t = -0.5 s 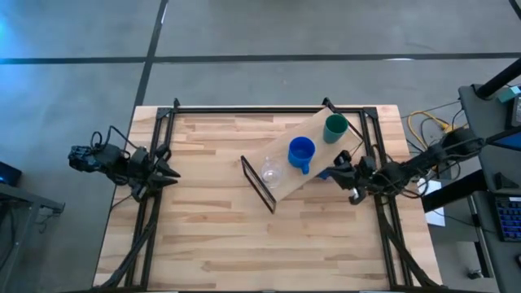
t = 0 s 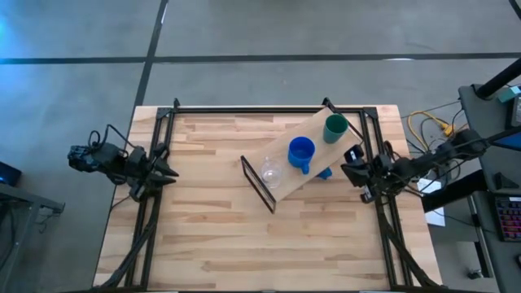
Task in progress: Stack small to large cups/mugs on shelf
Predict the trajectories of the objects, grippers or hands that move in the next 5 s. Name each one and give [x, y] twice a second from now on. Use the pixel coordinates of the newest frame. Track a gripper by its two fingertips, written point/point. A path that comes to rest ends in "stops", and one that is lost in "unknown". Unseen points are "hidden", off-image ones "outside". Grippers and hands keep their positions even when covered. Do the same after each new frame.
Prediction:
robot's left gripper: [180, 177]/[178, 181] [172, 171]/[170, 175] [172, 171]/[170, 176] [179, 174]/[176, 179] [187, 180]/[185, 184] [190, 185]/[188, 189] stops

